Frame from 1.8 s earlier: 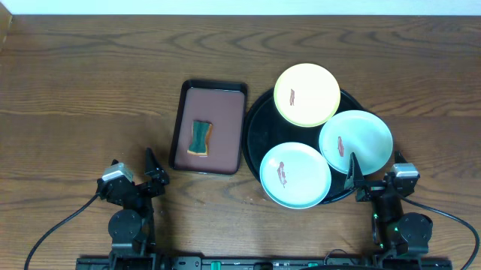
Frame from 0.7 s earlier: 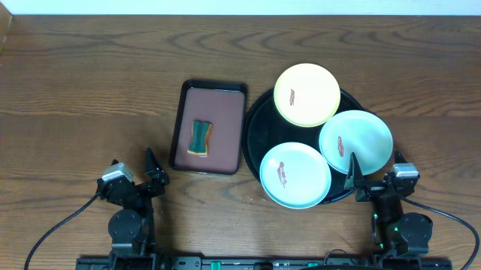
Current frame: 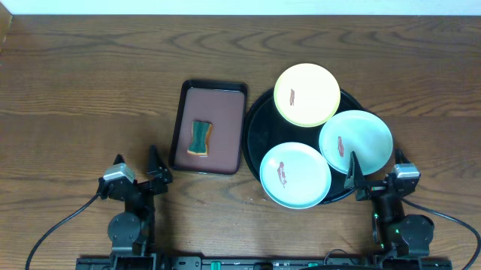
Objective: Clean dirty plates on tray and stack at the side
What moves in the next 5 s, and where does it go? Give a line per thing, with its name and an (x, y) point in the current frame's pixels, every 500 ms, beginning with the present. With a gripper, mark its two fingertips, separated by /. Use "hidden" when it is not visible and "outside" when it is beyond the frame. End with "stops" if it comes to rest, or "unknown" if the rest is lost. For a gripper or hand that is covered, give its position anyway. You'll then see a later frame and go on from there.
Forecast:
robot's left gripper: (123, 155)/(153, 146) (123, 134)/(156, 128) (146, 114)/(181, 104) (172, 129)/(203, 117) (193, 134)/(212, 132) (197, 131)/(208, 131) (189, 143)/(209, 142) (198, 149)/(210, 148) (200, 133)/(215, 132) (203, 138)/(219, 137) (204, 140)/(215, 139)
robot's right gripper: (352, 152)/(393, 150) (354, 142)/(399, 131) (338, 102)/(374, 99) (328, 97)/(353, 100) (321, 101)/(349, 104) (320, 100)/(348, 103) (320, 100)/(348, 103) (320, 98)/(348, 102) stops

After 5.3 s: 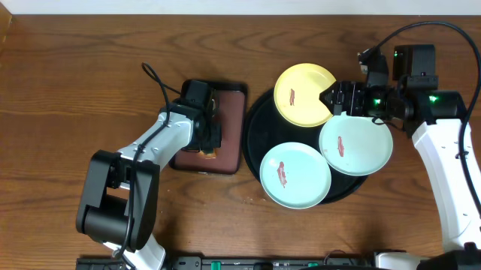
green and orange sponge: (207, 141) (213, 110) (233, 98) (252, 85) (266, 83) (274, 98) (282, 113) (284, 107) (293, 108) (270, 107) (237, 111)
yellow plate: (307, 95) (307, 95) (305, 96) (304, 98) (303, 100) (301, 106) (299, 111) stops
robot's left gripper: (209, 142)/(210, 142) (213, 109)/(214, 109) (230, 74)/(232, 73) (248, 76)/(250, 75) (275, 86)/(277, 86) (295, 103)/(296, 102) (282, 117)/(283, 116) (282, 99)/(284, 99) (291, 111)/(292, 111) (269, 108)/(271, 107) (226, 104)/(227, 103)
robot's right gripper: (321, 96)/(350, 99) (331, 73)/(360, 74) (333, 88)/(344, 88) (332, 95)/(337, 95) (333, 104)/(333, 104) (328, 110)/(328, 110) stops

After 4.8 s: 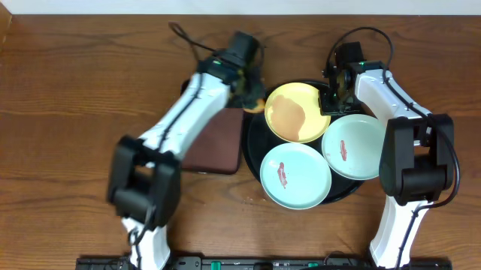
green and orange sponge: (254, 99) (211, 130) (211, 133) stops
yellow plate: (298, 113) (297, 107) (264, 100) (231, 93) (223, 90) (224, 86) (224, 84) (234, 82) (270, 79) (398, 71) (425, 115)
robot's left gripper: (251, 96)/(252, 95) (206, 126)/(213, 124) (170, 128)/(192, 120) (139, 116)/(167, 103) (133, 121)/(164, 107) stops
robot's right gripper: (328, 111)/(328, 111) (327, 100)/(327, 100) (304, 78)/(304, 78) (257, 73)/(257, 73) (237, 72)/(237, 72) (242, 68)/(242, 68) (241, 67)/(241, 67) (235, 67)/(235, 67) (291, 67)/(291, 67) (442, 77)/(442, 77) (453, 147)/(453, 147)

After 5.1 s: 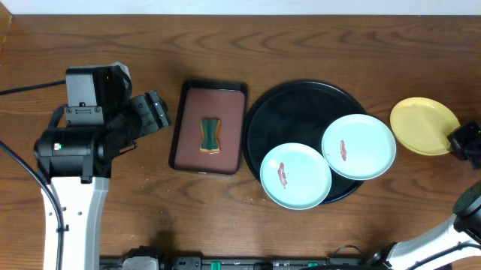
pale green plate: (358, 147) (358, 147) (358, 147) (350, 123) (316, 108) (297, 107) (299, 109) stops
robot's left gripper: (132, 119)/(164, 105) (133, 119)/(164, 105) (133, 119)/(164, 105) (133, 119)/(164, 105) (150, 119)/(182, 107) (169, 122)/(198, 113) (203, 126)/(218, 124) (202, 131)/(221, 129) (204, 143)/(221, 141) (205, 146)/(219, 145) (211, 145)/(215, 145)
robot's right gripper: (452, 150)/(452, 150) (437, 114)/(452, 131) (385, 143)/(397, 148) (392, 141)/(392, 141) (338, 105)/(338, 105) (325, 111)/(338, 115) (336, 89)/(353, 91) stops

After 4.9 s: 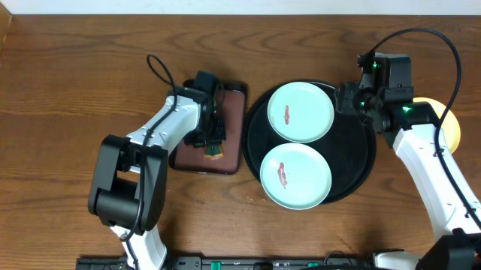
green and orange sponge: (213, 143) (213, 137) (230, 95) (270, 82) (296, 102) (296, 111) (286, 108) (282, 108) (279, 108) (276, 108) (266, 111)
robot's left gripper: (209, 143)/(217, 142) (210, 141)/(212, 141) (228, 94)/(229, 94) (270, 81)/(271, 80) (298, 107)/(299, 107) (302, 115)/(303, 114) (276, 112)/(277, 111) (304, 123)/(305, 122) (274, 118)/(275, 118) (273, 104)/(275, 104) (258, 102)/(259, 102)
robot's right gripper: (336, 92)/(354, 94) (339, 86)/(350, 87) (327, 93)/(344, 93) (329, 108)/(335, 108) (329, 112)/(329, 112) stops

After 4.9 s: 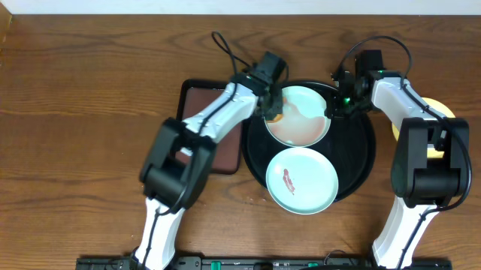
green and orange sponge: (274, 107) (233, 126) (201, 140) stops
pale green plate: (297, 116) (281, 96) (260, 82) (227, 90) (220, 99) (221, 93) (221, 91) (227, 91) (237, 88) (241, 86) (241, 87)
robot's left gripper: (267, 106)/(268, 106) (200, 104)/(201, 103) (181, 127)/(205, 119) (143, 120)/(173, 106) (130, 124)/(163, 110) (127, 126)/(161, 112) (127, 126)/(161, 112) (127, 126)/(161, 112) (130, 123)/(162, 107) (189, 132)/(203, 126) (199, 141)/(208, 138)
robot's right gripper: (326, 114)/(326, 114) (329, 101)/(329, 101) (289, 69)/(289, 69) (255, 68)/(255, 68) (235, 75)/(235, 75) (236, 71)/(236, 71) (235, 69)/(235, 69) (238, 71)/(238, 71) (265, 66)/(265, 66) stops

